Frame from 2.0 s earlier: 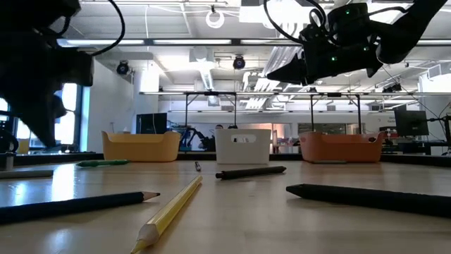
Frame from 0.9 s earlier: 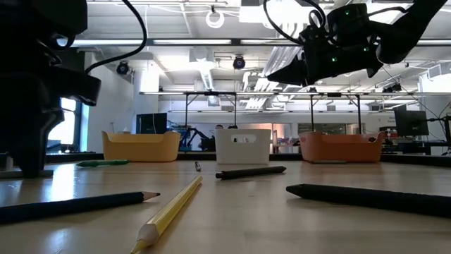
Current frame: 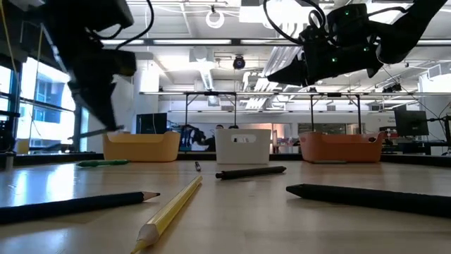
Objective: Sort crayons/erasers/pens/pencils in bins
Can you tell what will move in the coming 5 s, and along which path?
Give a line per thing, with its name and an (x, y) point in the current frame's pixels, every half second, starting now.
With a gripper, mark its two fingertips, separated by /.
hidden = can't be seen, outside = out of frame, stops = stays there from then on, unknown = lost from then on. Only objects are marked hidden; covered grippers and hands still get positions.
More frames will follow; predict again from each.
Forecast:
gray-green crayon: (97, 133) (151, 95) (152, 136) hidden hidden hidden hidden hidden hidden hidden hidden
robot's left gripper: (118, 129)/(118, 129) (158, 89)/(159, 89) (160, 131)/(161, 131) (156, 147)/(157, 148) (161, 131)/(163, 131) (180, 93)/(180, 93) (174, 80)/(174, 80) (172, 82)/(172, 82) (154, 70)/(154, 70) stops
robot's right gripper: (267, 79)/(267, 79) (268, 80)/(268, 80) (268, 81)/(268, 81) (268, 81)/(268, 81) (268, 82)/(268, 82) (280, 81)/(280, 81) (294, 84)/(294, 84) (255, 97)/(255, 97) (217, 121)/(225, 124) (192, 153)/(206, 155) (210, 170)/(217, 170)

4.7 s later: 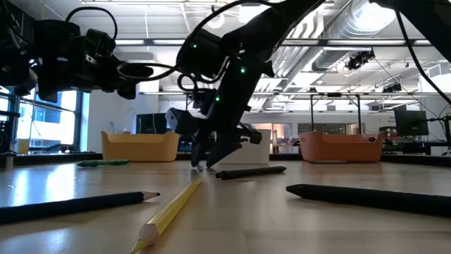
thin dark pencil: (199, 167) (208, 166) (232, 156) (262, 106) (293, 92) (326, 119) (352, 140) hidden hidden hidden hidden
robot's right gripper: (195, 166)/(207, 166) (220, 174)/(223, 173) (245, 167)/(247, 167) (263, 104)/(264, 104) (327, 84)/(327, 83) (347, 128)/(348, 127) (347, 146)/(347, 146) (350, 153)/(350, 151) (342, 132)/(342, 131) (322, 114)/(322, 114) (341, 113)/(341, 113)

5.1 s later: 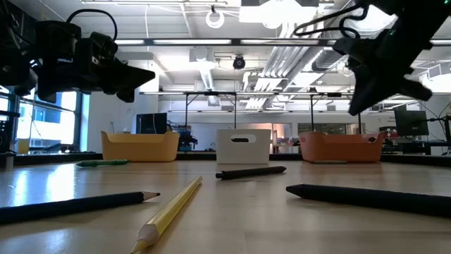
robot's left gripper: (155, 74)/(155, 74) (155, 74)/(155, 74) (155, 74)/(155, 74) (154, 73)/(154, 73) (154, 73)/(154, 73) (154, 73)/(154, 73) (154, 73)/(154, 73) (154, 73)/(154, 73) (154, 73)/(154, 73) (163, 76)/(163, 76) (183, 56)/(183, 55)
robot's right gripper: (351, 115)/(352, 115) outside outside outside outside outside outside outside outside (355, 131)/(355, 131) (247, 88)/(247, 89)

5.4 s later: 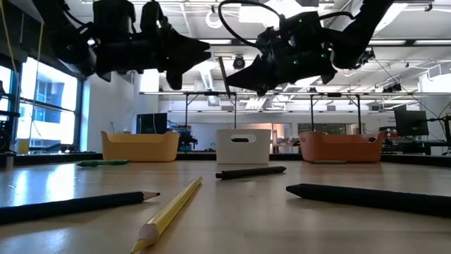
gray-brown crayon: (225, 77) (223, 69) (222, 66) (221, 63) (218, 59) (206, 65) (185, 80) (160, 95) (144, 113) (150, 124) (150, 134)
robot's left gripper: (209, 52)/(208, 45) (212, 59)/(213, 50) (221, 47)/(221, 40) (222, 44)/(222, 43) (220, 40)/(220, 39) (210, 42)/(210, 42) (192, 61)/(193, 61) (166, 78)/(167, 78) (152, 101)/(152, 101) (161, 117)/(161, 118) (161, 124)/(161, 124)
robot's right gripper: (226, 81)/(226, 81) (223, 72)/(223, 72) (222, 66)/(222, 66) (221, 64)/(221, 64) (225, 58)/(224, 66) (253, 67)/(253, 71) (255, 71)/(255, 71) (255, 71)/(255, 71) (256, 73)/(256, 73) (258, 76)/(258, 76) (256, 72)/(256, 72)

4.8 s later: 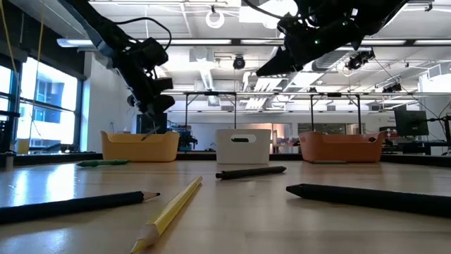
robot's left gripper: (161, 123)/(161, 124) (161, 124)/(161, 124) (162, 138)/(163, 138) (154, 146)/(155, 146) (152, 123)/(154, 124) (162, 103)/(162, 103) (159, 74)/(159, 74) (157, 63)/(157, 63) (156, 58)/(156, 58) (156, 57)/(156, 57) (158, 61)/(158, 61)
robot's right gripper: (256, 74)/(256, 74) (255, 70)/(255, 70) (255, 70)/(255, 70) (255, 70)/(255, 70) (255, 70)/(255, 70) (263, 66)/(263, 66) (267, 56)/(267, 56) (275, 64)/(275, 64) (277, 68)/(277, 68) (260, 110)/(256, 110) (263, 155)/(256, 152)

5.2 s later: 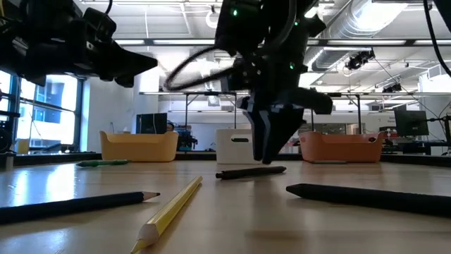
black click pen: (251, 172) (241, 147) (231, 123) (228, 112) (235, 122) hidden hidden hidden hidden hidden hidden
robot's right gripper: (266, 164)/(259, 161) (269, 178)/(265, 176) (240, 152)/(240, 152) (232, 99)/(232, 100) (239, 118)/(240, 119) (245, 149)/(246, 149) (242, 148)/(246, 149) (241, 126)/(244, 126) (277, 122)/(277, 122) (255, 134)/(255, 134) (249, 130)/(249, 130)

